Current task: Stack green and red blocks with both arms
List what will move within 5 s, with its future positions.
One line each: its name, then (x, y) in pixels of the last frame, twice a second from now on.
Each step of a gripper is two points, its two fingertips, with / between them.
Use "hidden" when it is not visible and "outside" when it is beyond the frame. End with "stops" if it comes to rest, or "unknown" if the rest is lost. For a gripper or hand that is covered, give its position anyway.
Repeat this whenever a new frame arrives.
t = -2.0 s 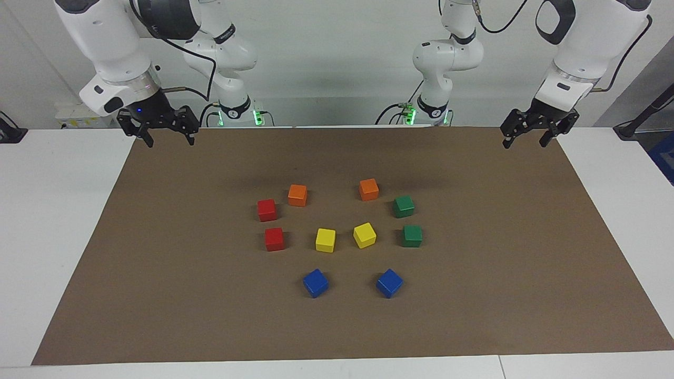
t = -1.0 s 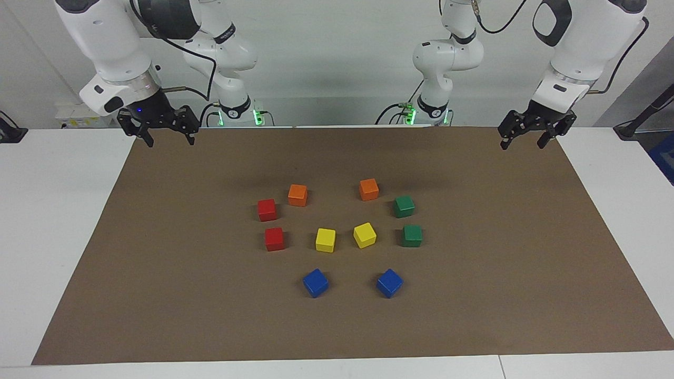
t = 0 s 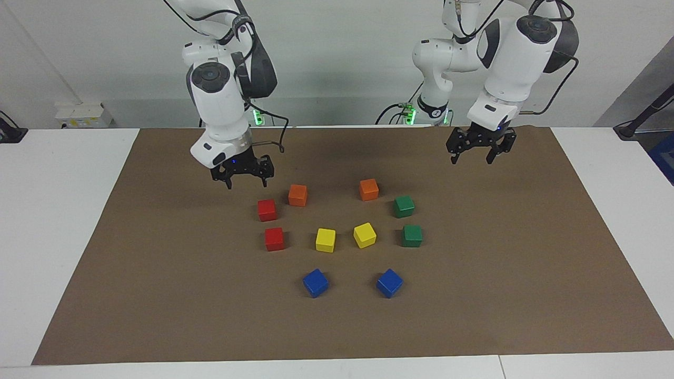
red cube: (268, 211) (268, 211) (268, 211) (268, 211) (249, 213) (201, 225) (188, 235) (187, 240) stops
green cube: (403, 206) (403, 206) (403, 206) (403, 206) (403, 206) (403, 206) (403, 206) (402, 207) (423, 204) (486, 194) (510, 197)
robot's left gripper: (456, 161)/(489, 161) (418, 176)/(447, 174) (398, 194)/(424, 187) (398, 202)/(422, 195) (395, 208)/(419, 199) (387, 213)/(412, 207) (388, 213)/(411, 208) (392, 213)/(407, 210) (420, 208)/(435, 205) (493, 196)/(509, 195) (500, 201)/(515, 199)
robot's right gripper: (231, 186)/(263, 185) (242, 204)/(272, 202) (249, 209)/(278, 207) (251, 211)/(279, 209) (250, 213)/(266, 212) (189, 226)/(207, 224) (179, 241)/(197, 239) (176, 243)/(197, 241) (170, 236)/(201, 232) (199, 212)/(235, 209) (251, 238)/(284, 234)

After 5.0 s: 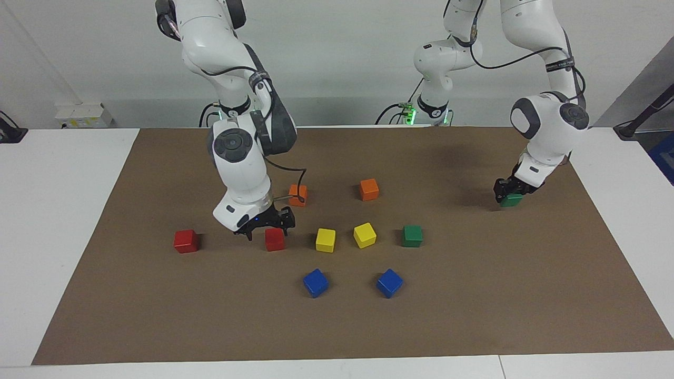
red cube: (275, 239) (275, 239) (275, 239) (270, 239) (239, 229) (183, 223) (180, 226) (176, 229) stops
green cube: (412, 236) (412, 236) (412, 236) (412, 236) (412, 236) (412, 236) (412, 236) (412, 236) (412, 236) (413, 235) (442, 224)
robot's left gripper: (500, 201)/(515, 199) (496, 204)/(510, 202) (495, 205)/(508, 203) (492, 205)/(512, 202) (505, 202)/(533, 200) (450, 213)/(481, 215) (403, 224)/(432, 229) (396, 230)/(425, 235) (395, 233)/(423, 238) (402, 237)/(419, 240) (429, 226)/(447, 227)
robot's right gripper: (251, 238)/(284, 234) (256, 246)/(288, 245) (260, 246)/(290, 244) (263, 245)/(284, 244) (229, 233)/(249, 231) (171, 227)/(191, 224) (164, 234)/(184, 232) stops

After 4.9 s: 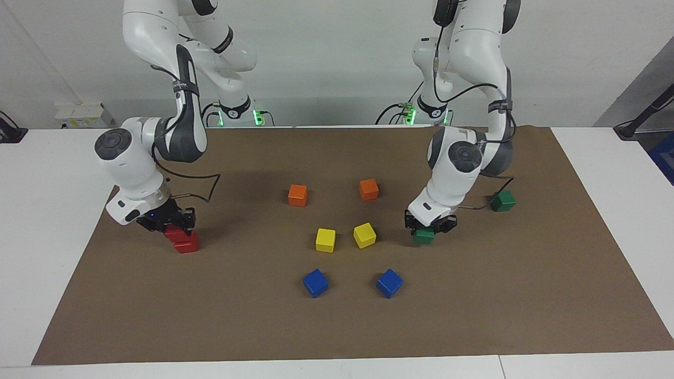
green cube: (423, 233) (489, 201) (521, 190) (523, 192) (519, 194) (516, 194) (514, 194) stops
robot's left gripper: (411, 235)/(428, 237) (487, 193)/(505, 193) (521, 190)/(537, 190) (512, 193)/(528, 192) (508, 197)/(523, 195) (505, 196)/(519, 194) (503, 197)/(517, 194) (500, 197)/(516, 195) (498, 195)/(523, 192) (517, 186)/(545, 183) (529, 152)/(561, 150)
robot's right gripper: (169, 235)/(187, 233) (170, 236)/(188, 235) (170, 238)/(188, 237) (170, 238)/(188, 237) (168, 238)/(189, 236) (162, 237)/(194, 234) (160, 227)/(193, 224) (150, 190)/(187, 186) (147, 153)/(186, 149) stops

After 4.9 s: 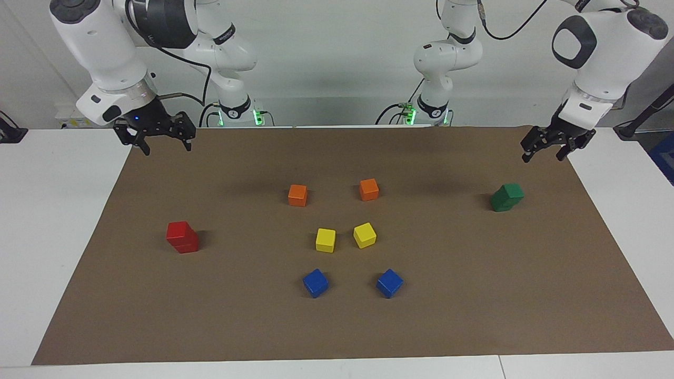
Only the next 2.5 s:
robot's left gripper: (528, 157)/(560, 155) (526, 140)/(559, 139) (514, 134)/(549, 133) stops

